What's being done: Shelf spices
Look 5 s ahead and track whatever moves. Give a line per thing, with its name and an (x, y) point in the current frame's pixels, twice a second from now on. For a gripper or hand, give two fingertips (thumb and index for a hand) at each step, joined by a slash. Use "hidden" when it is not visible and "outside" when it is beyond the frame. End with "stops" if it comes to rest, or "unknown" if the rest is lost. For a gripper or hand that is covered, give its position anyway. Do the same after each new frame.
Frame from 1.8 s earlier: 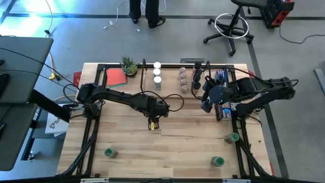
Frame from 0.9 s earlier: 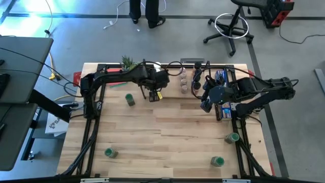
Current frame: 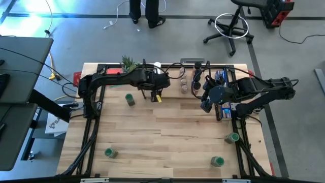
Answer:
robot's left gripper: (157, 81)/(159, 89) (154, 87)/(156, 95) (151, 90)/(154, 95) (154, 85)/(156, 90) (148, 89)/(151, 93) (165, 96)/(166, 98) (165, 93)/(165, 94) (166, 92)/(167, 93) (175, 93)/(175, 94) (166, 93)/(166, 94) (148, 108)/(149, 109)
robot's right gripper: (198, 97)/(203, 88) (198, 97)/(203, 88) (198, 97)/(203, 88) (198, 97)/(203, 88) (198, 97)/(203, 88) (198, 96)/(203, 87) (198, 96)/(203, 87) (198, 96)/(203, 87) (198, 96)/(203, 87) (196, 96)/(200, 86) (199, 105)/(201, 95)

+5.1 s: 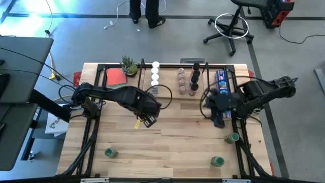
robot's left gripper: (145, 110)/(146, 111) (149, 108)/(150, 110) (153, 109)/(153, 111) (154, 111)/(154, 112) (154, 111)/(155, 113) (154, 112)/(154, 114) (150, 104)/(150, 105) (139, 86)/(139, 87) (134, 81)/(134, 82) (135, 77)/(136, 78) (137, 76)/(137, 77)
robot's right gripper: (202, 116)/(202, 105) (217, 145)/(216, 135) (223, 165)/(226, 152) (219, 168)/(222, 153) (215, 171)/(218, 157) (216, 169)/(219, 159) (207, 160)/(210, 153) (189, 108)/(192, 102) (174, 86)/(175, 81) (171, 82)/(171, 77) (170, 79)/(170, 73)

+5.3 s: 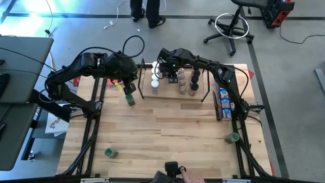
green-capped spice jar: (130, 100) (130, 100) (130, 100) (130, 100) (130, 100) (130, 100) (130, 100) (130, 100) (133, 98) (136, 104) (139, 112)
hand on the right: (182, 179)/(182, 169) (183, 178)/(184, 168) (182, 177)/(182, 166) (182, 176)/(181, 164) (182, 174)/(179, 162) (182, 176)/(181, 164) (184, 178)/(184, 166) outside outside outside outside
robot's left gripper: (137, 76)/(137, 77) (137, 76)/(137, 77) (137, 76)/(137, 77) (137, 77)/(138, 78) (137, 77)/(138, 78) (137, 77)/(138, 78) (136, 78)/(136, 79) (123, 89)/(125, 91) (126, 93)/(128, 95) (129, 93)/(130, 93) (128, 105)/(128, 105)
robot's right gripper: (170, 78)/(169, 72) (171, 78)/(171, 72) (170, 78)/(171, 71) (168, 75)/(168, 67) (171, 75)/(169, 67) (170, 75)/(169, 67) (166, 72)/(166, 63) (168, 57)/(173, 48) (170, 51)/(176, 43) (167, 55)/(173, 47) (168, 68)/(174, 60)

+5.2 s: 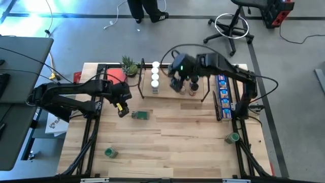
green-capped spice jar: (140, 115) (140, 115) (140, 115) (140, 115) (160, 121) (163, 122) (164, 123) hidden (162, 99) (163, 100) (164, 101)
robot's left gripper: (128, 109)/(128, 109) (127, 116)/(127, 116) (120, 116)/(120, 116) (128, 113)/(128, 113) (149, 118)/(149, 118) (139, 122)/(139, 122) (129, 126)/(129, 126) (131, 124)/(131, 124) (144, 103)/(144, 103) (157, 92)/(158, 98) (160, 96)/(161, 106)
robot's right gripper: (171, 79)/(177, 71) (178, 108)/(182, 98) (176, 117)/(178, 108) (173, 113)/(175, 103) (171, 121)/(171, 111) (161, 127)/(161, 118) (158, 125)/(159, 115) (160, 124)/(161, 118) (157, 104)/(158, 97) (159, 105)/(159, 99) (160, 106)/(160, 99)

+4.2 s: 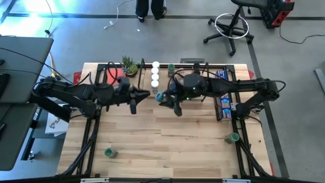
green-capped spice jar: (162, 99) (163, 100) (164, 102) (165, 103) (166, 104) (166, 106) (168, 99) (173, 86) hidden hidden (171, 79)
robot's left gripper: (150, 93)/(150, 94) (159, 91)/(161, 101) (160, 96)/(161, 106) (165, 98)/(167, 108) (164, 99)/(166, 107) (164, 100)/(165, 106) (160, 96)/(162, 102) (171, 81)/(172, 88) (169, 74)/(170, 81) (169, 73)/(170, 80) (171, 72)/(172, 80)
robot's right gripper: (160, 104)/(160, 97) (160, 106)/(160, 99) (160, 106)/(160, 99) (163, 109)/(163, 102) (163, 110)/(163, 103) (164, 111)/(163, 101) (176, 102)/(178, 92) (190, 89)/(195, 80) (192, 92)/(197, 84) stops

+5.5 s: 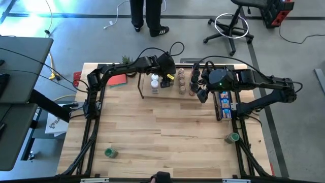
robot's left gripper: (170, 70)/(171, 78) (172, 69)/(173, 78) (165, 64)/(169, 73) (149, 59)/(153, 69) (145, 63)/(149, 73) (146, 64)/(149, 74) (144, 60)/(148, 70) (142, 60)/(148, 68) (144, 64)/(148, 74) stops
robot's right gripper: (192, 90)/(198, 82) (193, 89)/(199, 81) (194, 94)/(200, 86) (189, 114)/(195, 107) (184, 106)/(190, 100) (191, 116)/(198, 109) (207, 130)/(210, 122) (227, 137)/(233, 130) (233, 139)/(240, 131) (231, 142)/(240, 135) (228, 142)/(233, 138)

